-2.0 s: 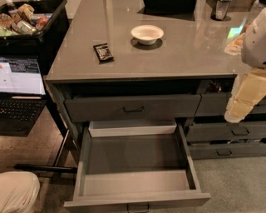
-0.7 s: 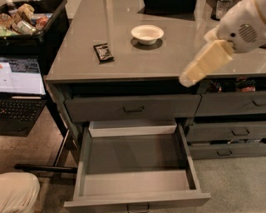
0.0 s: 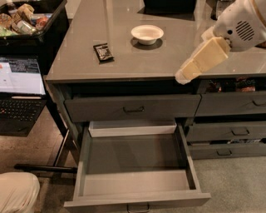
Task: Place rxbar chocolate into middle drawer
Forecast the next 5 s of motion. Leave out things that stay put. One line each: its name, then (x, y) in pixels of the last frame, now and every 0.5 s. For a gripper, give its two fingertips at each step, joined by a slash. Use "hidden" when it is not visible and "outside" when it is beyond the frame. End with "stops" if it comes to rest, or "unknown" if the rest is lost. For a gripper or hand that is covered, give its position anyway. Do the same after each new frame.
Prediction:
robot gripper with yellow fingers: (180, 78)/(204, 37) (157, 77)/(188, 40) (141, 71)/(175, 39) (130, 64)/(163, 36) (121, 60)/(152, 36) (106, 55)/(137, 34) (94, 52)/(123, 33) (89, 53)/(118, 36) (87, 54)/(115, 38) (89, 55)/(113, 42) (95, 52)/(106, 45)

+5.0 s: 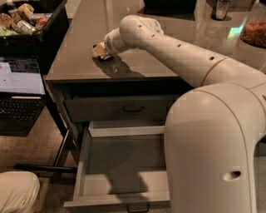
robot gripper with yellow fingers: (95, 52)/(106, 45) (99, 52)/(105, 47) (100, 52)/(105, 48) (100, 52)/(105, 48) (98, 52)/(106, 47) (86, 56)/(115, 41) (87, 57)/(116, 42) (91, 58)/(108, 46) (94, 57)/(104, 48) (97, 57)/(103, 50) (98, 58)/(104, 51)

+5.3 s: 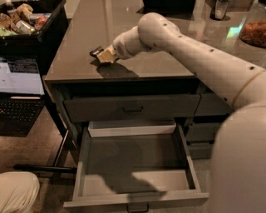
black chocolate rxbar: (104, 55) (111, 68) (122, 83) (124, 99) (126, 115) (127, 126) (126, 129) (128, 143) (129, 154) (129, 161) (130, 164)
robot gripper with yellow fingers: (99, 59)/(106, 51) (108, 72)/(114, 62) (119, 88)/(123, 77) (121, 104)/(125, 92) (124, 119)/(127, 108) (125, 130)/(128, 119) (124, 133)/(128, 122) (126, 147)/(129, 137) (128, 158)/(131, 148) (127, 165)/(131, 155) (127, 167)/(130, 156)

